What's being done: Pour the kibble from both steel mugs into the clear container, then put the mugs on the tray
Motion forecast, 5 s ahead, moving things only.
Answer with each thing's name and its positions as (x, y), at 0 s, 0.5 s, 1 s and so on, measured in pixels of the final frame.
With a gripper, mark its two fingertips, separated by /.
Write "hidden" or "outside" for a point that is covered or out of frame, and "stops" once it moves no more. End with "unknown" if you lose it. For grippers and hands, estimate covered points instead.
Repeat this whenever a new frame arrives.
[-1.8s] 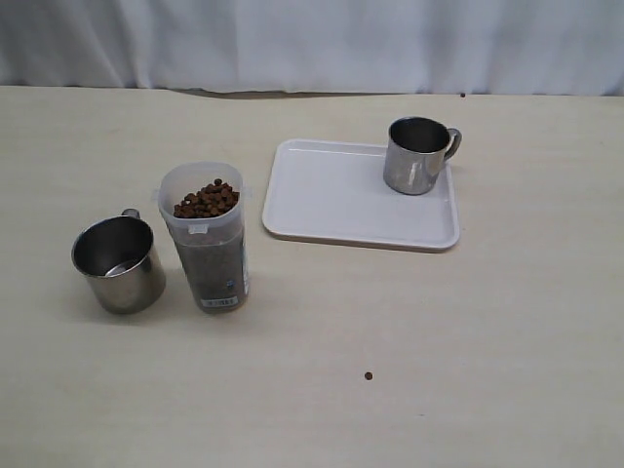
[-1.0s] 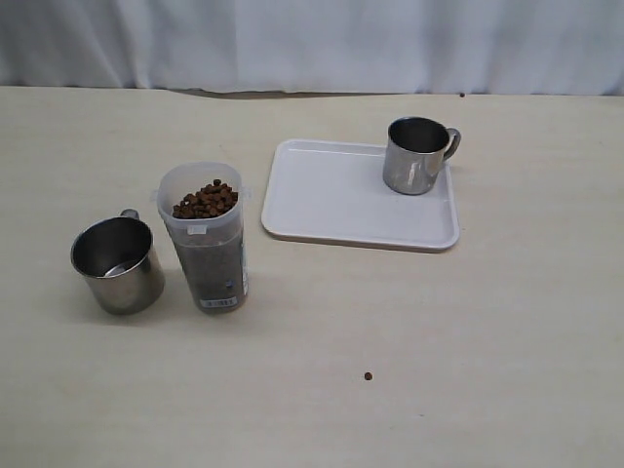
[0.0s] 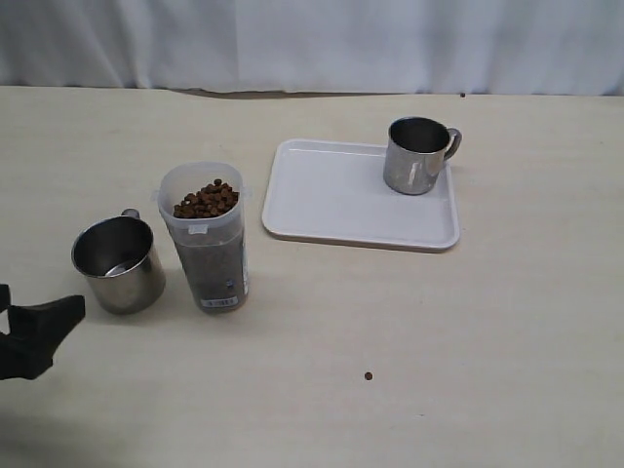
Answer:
steel mug: (119, 263) (119, 263) (119, 263) (119, 263) (117, 259) (109, 214) (111, 187) (150, 126) (190, 105) (243, 103) (289, 115)
robot's left gripper: (14, 290)/(69, 300) (52, 288)/(100, 306) (73, 271)/(118, 294) (91, 251)/(136, 281) (100, 226)/(144, 261) (95, 188)/(137, 219) (100, 159)/(142, 190) (142, 95)/(176, 127) (193, 69)/(212, 104) (244, 74)/(258, 106) (298, 84)/(310, 118)

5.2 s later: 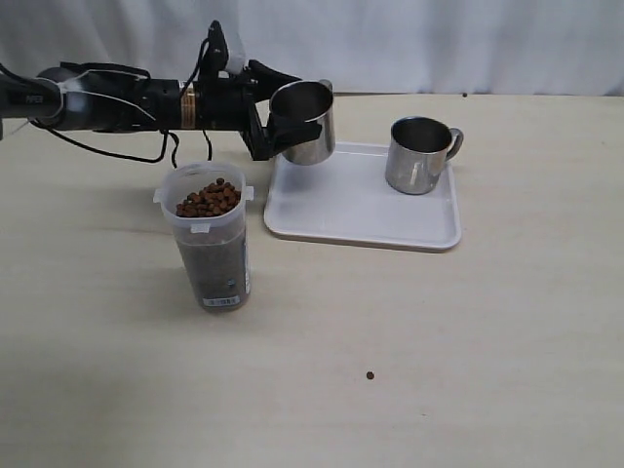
steel mug: (303, 122) (320, 141) (320, 149) (321, 156) stops
robot's left gripper: (311, 91)/(323, 124) (327, 110)/(340, 141) (326, 115)/(340, 145) (327, 126)/(341, 154) (331, 124)/(345, 156) (316, 105)/(327, 136) outside outside outside outside outside

